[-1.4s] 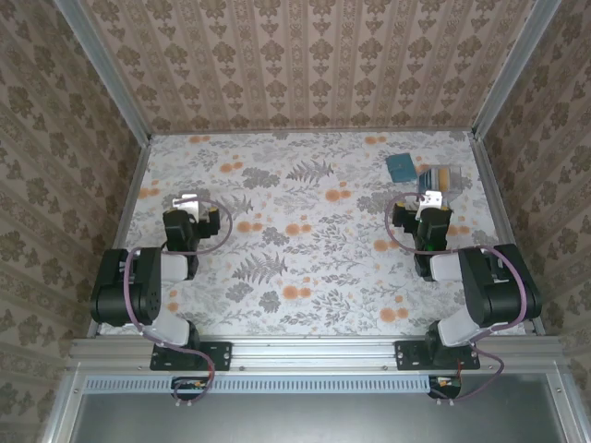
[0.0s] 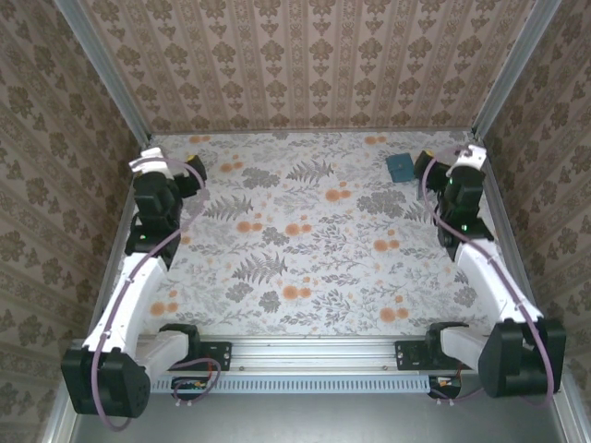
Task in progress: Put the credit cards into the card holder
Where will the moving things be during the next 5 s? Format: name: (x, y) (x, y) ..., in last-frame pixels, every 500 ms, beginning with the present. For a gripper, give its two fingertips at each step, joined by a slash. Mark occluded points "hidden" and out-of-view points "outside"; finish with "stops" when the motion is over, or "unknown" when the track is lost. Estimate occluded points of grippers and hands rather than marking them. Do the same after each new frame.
teal card holder: (401, 167) hidden hidden hidden hidden hidden (400, 167) (395, 165) (343, 202) (301, 260) (294, 272)
robot's left gripper: (155, 171)/(190, 159) (212, 194)/(243, 188) (223, 204)/(252, 198) (221, 204)/(250, 197) (216, 205)/(245, 197) (216, 208)/(245, 198) (215, 206)/(244, 197) (215, 206)/(244, 196) (212, 207)/(242, 199) (236, 218)/(262, 216) (244, 233)/(270, 231)
robot's right gripper: (428, 155)/(462, 167) (396, 168)/(419, 172) (390, 166)/(415, 169) (378, 182)/(396, 181) (363, 182)/(384, 182) (389, 172)/(403, 182) (395, 174)/(405, 185) (400, 172)/(401, 174) (356, 196)/(357, 196) (314, 260)/(320, 258) (369, 200)/(382, 203)

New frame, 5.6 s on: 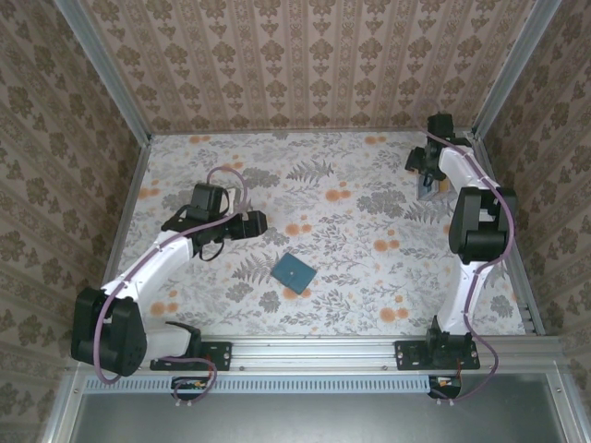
clear box of credit cards: (440, 182) (440, 182) (439, 182) (436, 182) (425, 182) (382, 184) (347, 189) stops
robot's left gripper: (236, 228)/(263, 224) (236, 229)/(263, 224) (235, 228)/(263, 224) (233, 227)/(261, 222) (230, 229)/(257, 223) (222, 225)/(250, 218) (251, 260)/(277, 257) (263, 269)/(286, 268) (270, 271)/(289, 269) (285, 273)/(297, 270) (286, 275)/(297, 270)
robot's right gripper: (413, 166)/(431, 172) (420, 175)/(439, 180) (422, 176)/(441, 181) (421, 178)/(438, 181) (409, 181)/(422, 183) (355, 183)/(366, 185) (344, 187)/(360, 188) (341, 219)/(356, 217) (327, 259)/(337, 261) (319, 272)/(328, 277) (316, 271)/(316, 271)

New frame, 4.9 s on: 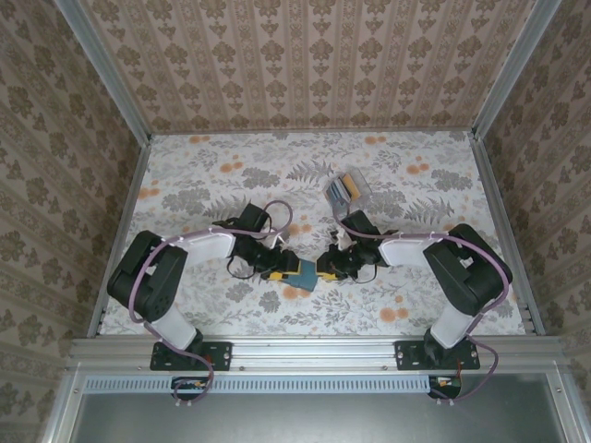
teal card holder: (300, 274) (297, 269) (318, 259) (318, 260) (318, 260) (316, 257) (314, 251) (312, 245) (307, 228) (304, 219) (309, 234)
robot's left gripper: (287, 276)/(299, 273) (250, 230)/(263, 224) (286, 236)/(296, 255) (283, 235)/(294, 253) (287, 248)/(297, 270) (290, 251)/(299, 273) (292, 241)/(297, 273) (298, 242)/(299, 250) (291, 228)/(292, 230) (296, 232)/(297, 233) (305, 248)/(306, 249)
robot's right gripper: (316, 272)/(320, 274) (315, 263)/(315, 263) (321, 252)/(321, 252) (327, 255)/(338, 245) (324, 261)/(337, 267) (320, 260)/(322, 261) (314, 241)/(315, 242) (318, 246)/(318, 246) (323, 224)/(328, 234) (307, 246)/(316, 235) (315, 250)/(322, 233)

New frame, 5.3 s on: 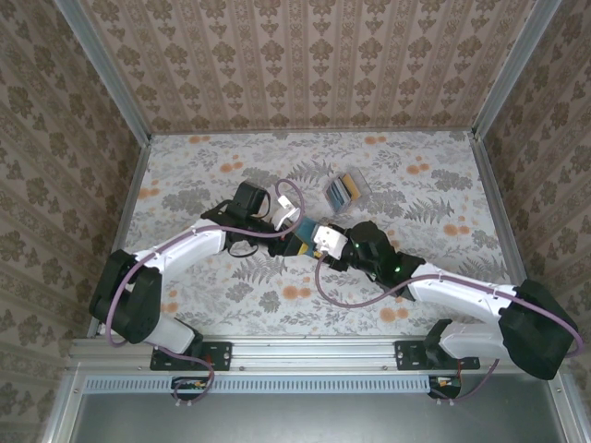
teal card holder: (309, 234) (310, 231) (311, 228) (312, 234) (310, 249) (318, 252) (329, 251) (326, 251) (335, 253) (346, 253) (344, 251)
robot's left gripper: (306, 248)/(306, 249) (309, 245)/(309, 245) (308, 242)/(309, 242) (305, 243)/(306, 244) (299, 247)/(301, 247) (290, 245)/(296, 243) (304, 249)/(313, 246) (305, 249)/(314, 245) (317, 249)/(327, 247) (311, 251)/(322, 249) (320, 247)/(320, 247)
robot's right gripper: (315, 247)/(321, 232) (317, 239)/(325, 227) (316, 234)/(319, 229) (326, 226)/(326, 226) (333, 245)/(334, 245) (337, 255)/(337, 255) (338, 242)/(338, 242) (350, 247)/(350, 247) (375, 249)/(375, 249) (384, 256)/(385, 256) (381, 258)/(384, 259)

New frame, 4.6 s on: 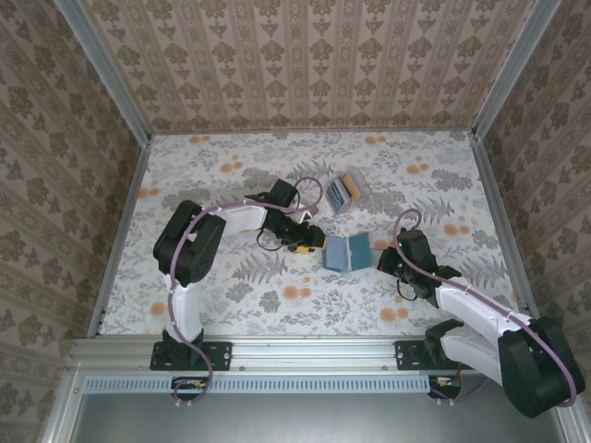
teal card holder: (347, 253) (344, 251) (341, 248) (340, 247) (339, 246) (338, 246) stops
robot's left gripper: (313, 251)/(324, 248) (319, 246)/(319, 246) (319, 240)/(319, 240) (317, 238)/(317, 238) stops
robot's right gripper: (384, 256)/(384, 256) (379, 255)/(385, 257) (349, 240)/(365, 238) (326, 252)/(340, 256) (322, 251)/(338, 256) (322, 251)/(335, 255) (319, 248)/(333, 253) (320, 250)/(333, 253) stops

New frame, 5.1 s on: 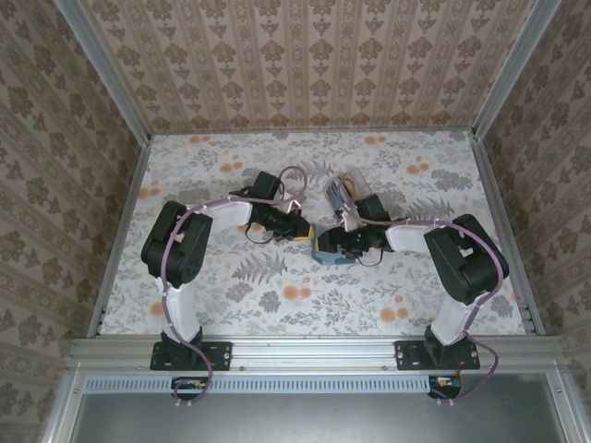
teal card holder: (333, 245) (330, 246) (326, 246) (327, 246) (327, 246) (322, 246) stops
robot's left gripper: (312, 237)/(312, 237) (307, 241)/(313, 239) (301, 241)/(308, 237) (302, 235)/(310, 229) (309, 235)/(310, 235) (301, 237)/(301, 237) (299, 239)/(299, 239) (299, 238)/(299, 238) stops
robot's right gripper: (315, 249)/(327, 253) (315, 251)/(323, 254) (317, 252)/(324, 254) (317, 252)/(324, 254) (317, 250)/(325, 253) (342, 241)/(358, 245) (337, 225)/(349, 227) (333, 256)/(342, 258) (340, 198)/(353, 200) (343, 185)/(355, 184) (346, 193)/(353, 192)

